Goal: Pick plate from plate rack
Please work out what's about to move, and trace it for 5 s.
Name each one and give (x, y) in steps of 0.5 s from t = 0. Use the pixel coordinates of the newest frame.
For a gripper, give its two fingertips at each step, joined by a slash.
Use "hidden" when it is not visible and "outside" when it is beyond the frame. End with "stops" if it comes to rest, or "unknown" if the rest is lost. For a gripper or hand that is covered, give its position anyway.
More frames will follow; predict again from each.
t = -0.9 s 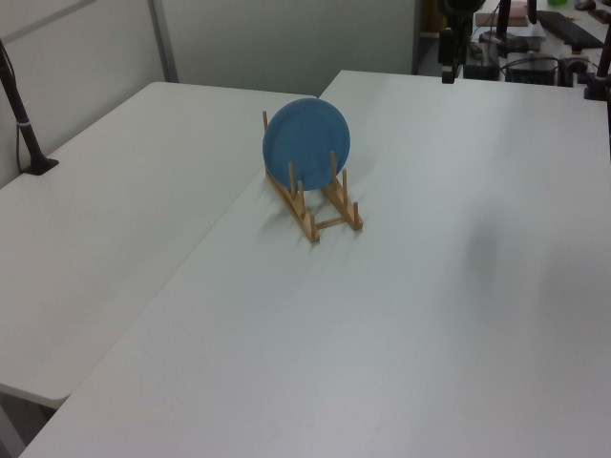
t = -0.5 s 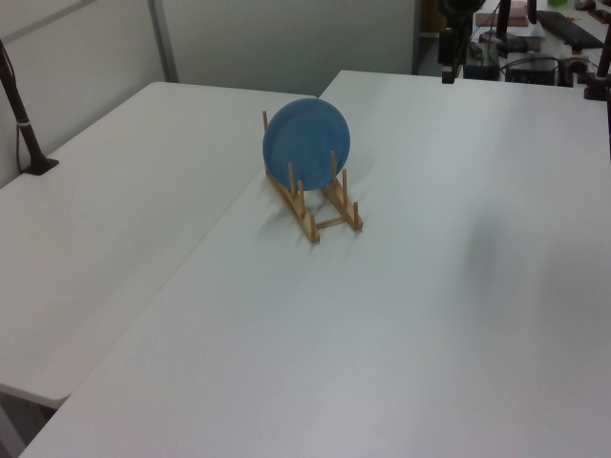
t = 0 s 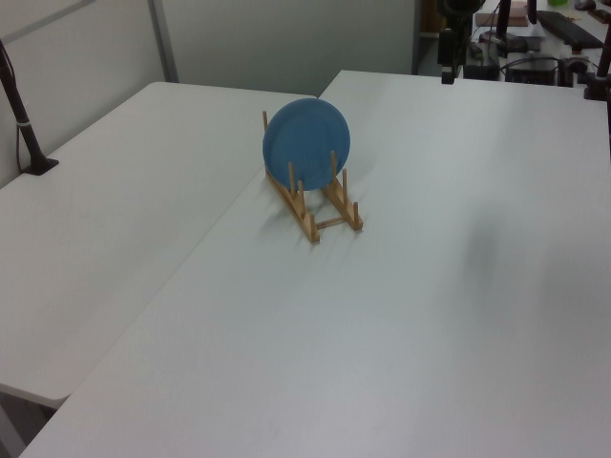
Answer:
blue plate: (306, 144) (306, 144) (306, 144) (306, 144) (307, 144) (310, 140) (310, 126) (315, 113) (336, 123) (406, 170) (452, 213)
gripper: (458, 65)/(447, 83) (413, 69)/(400, 88) (370, 76)/(359, 97) (348, 107)/(338, 125) (340, 106)/(334, 117) (338, 109)/(337, 110) (338, 88)/(337, 90) (338, 67)/(337, 68) (364, 95)/(363, 95) (411, 133)/(411, 134) (442, 181)/(442, 182)

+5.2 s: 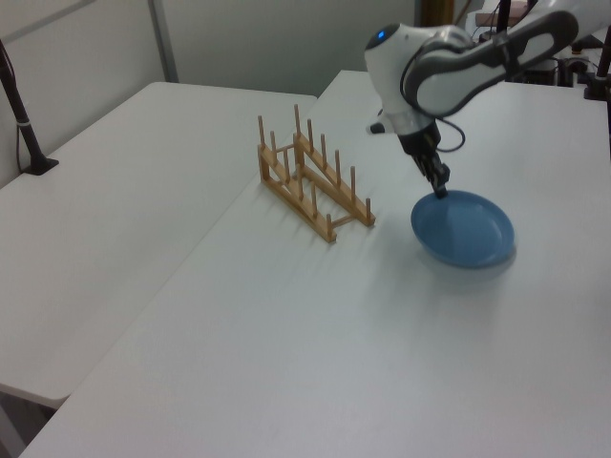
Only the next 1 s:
gripper: (442, 195)/(443, 196) (441, 205)/(447, 209) (421, 159)/(432, 181)

